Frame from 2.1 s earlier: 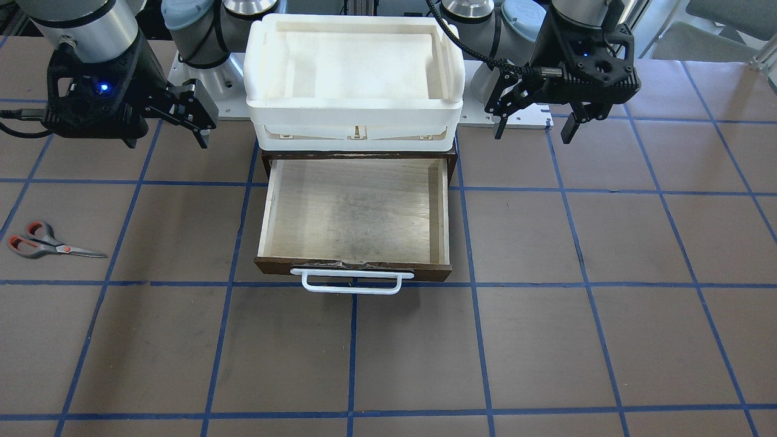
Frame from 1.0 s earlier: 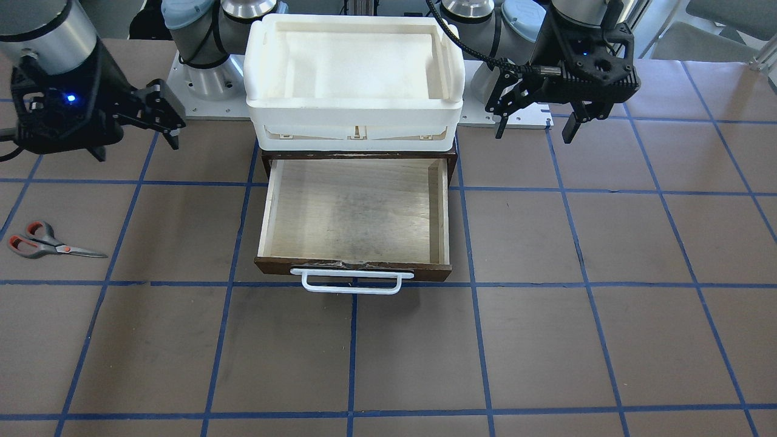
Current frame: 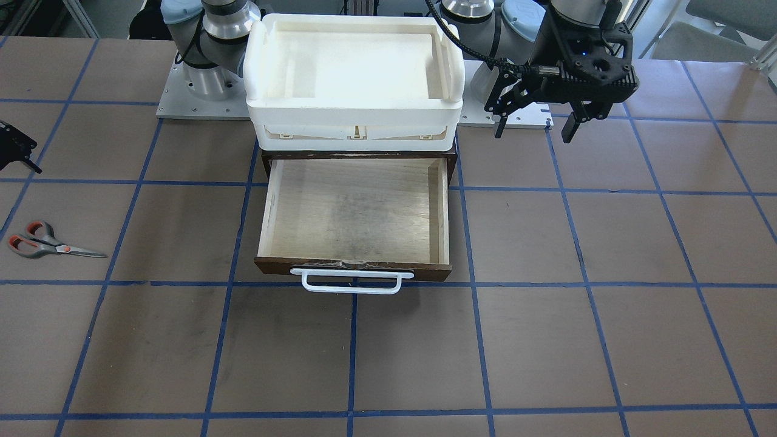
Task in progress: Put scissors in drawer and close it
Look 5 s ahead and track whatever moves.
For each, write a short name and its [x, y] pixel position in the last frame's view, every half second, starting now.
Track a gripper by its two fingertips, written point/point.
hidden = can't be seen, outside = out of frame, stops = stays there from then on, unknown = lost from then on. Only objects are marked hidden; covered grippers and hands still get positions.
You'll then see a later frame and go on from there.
orange-handled scissors: [49, 245] [49, 245] [49, 245] [49, 245] [49, 245] [38, 246] [19, 247] [67, 238] [154, 224] [241, 209] [299, 204]
left gripper: [0, 185]/[39, 171] [14, 225]/[45, 199] [27, 263]/[50, 226] [35, 259]/[52, 231] [43, 254]/[55, 237] [33, 253]/[42, 241] [11, 254]/[16, 244] [60, 246]/[65, 236] [150, 232]/[155, 222] [241, 218]/[246, 208] [301, 214]/[305, 204]

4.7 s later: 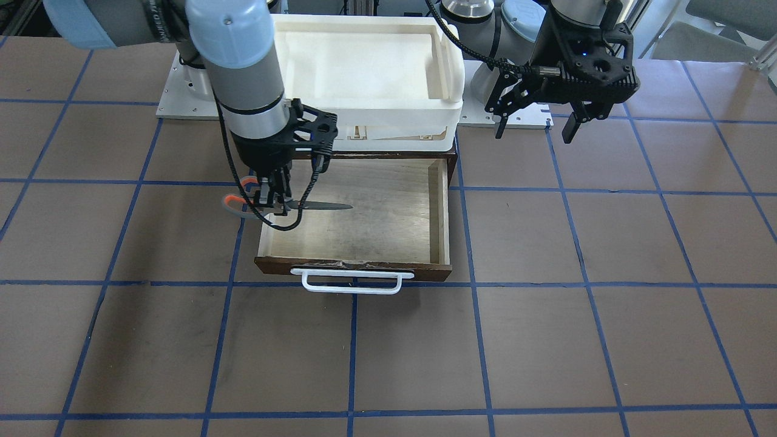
orange-handled scissors: [277, 203] [314, 205] [350, 206] stops
left gripper: [278, 212]/[283, 203] [318, 215]/[321, 205] [354, 217]/[356, 206] [353, 214]/[355, 204] [353, 217]/[355, 206] [352, 220]/[354, 207] [273, 216]/[290, 203] [198, 211]/[231, 197] [170, 190]/[233, 170] [130, 165]/[205, 156] [111, 154]/[187, 153]
right gripper: [498, 137]/[566, 142] [498, 137]/[566, 142] [498, 137]/[566, 142] [498, 137]/[566, 142] [498, 137]/[566, 142] [498, 137]/[566, 142] [488, 150]/[555, 154] [476, 167]/[541, 169] [426, 231]/[493, 233] [376, 296]/[445, 298] [346, 326]/[417, 326]

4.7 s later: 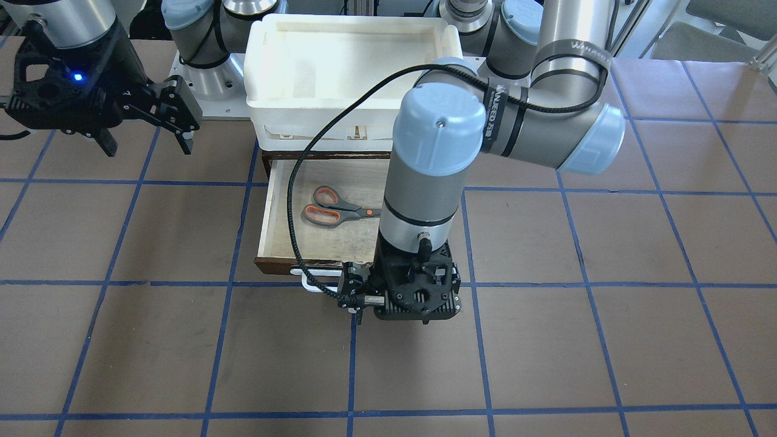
wooden drawer with white handle: [354, 221] [354, 221] [354, 221] [354, 221] [354, 220] [354, 219] [354, 217] [357, 208] [359, 197] [359, 189] [359, 183]
right gripper: [356, 323]/[426, 324] [339, 328]/[411, 328] [323, 334]/[396, 332] [307, 340]/[381, 336] [304, 331]/[379, 327] [303, 321]/[378, 318] [301, 312]/[376, 308] [300, 296]/[377, 292] [299, 272]/[378, 269] [298, 249]/[376, 245] [298, 226]/[374, 222]

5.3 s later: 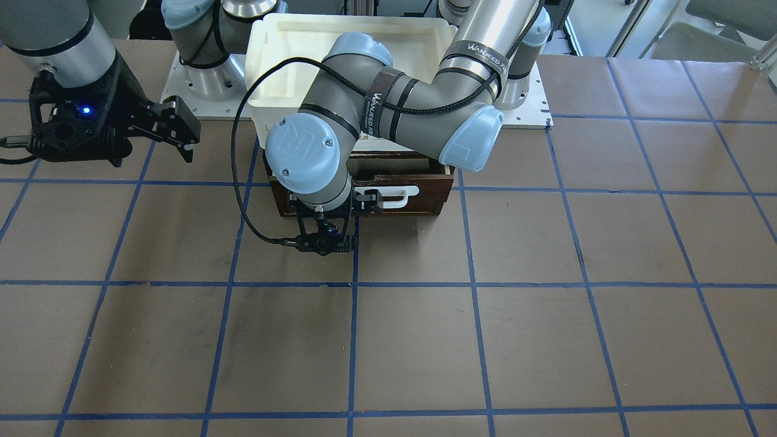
right gripper: [297, 215]/[373, 210] [299, 198]/[375, 195] [300, 193]/[375, 189] [301, 188]/[375, 185] [306, 183]/[381, 181] [311, 179]/[387, 178] [326, 179]/[398, 179] [362, 172]/[430, 172] [428, 152]/[496, 152] [472, 145]/[541, 146] [486, 156]/[556, 159]

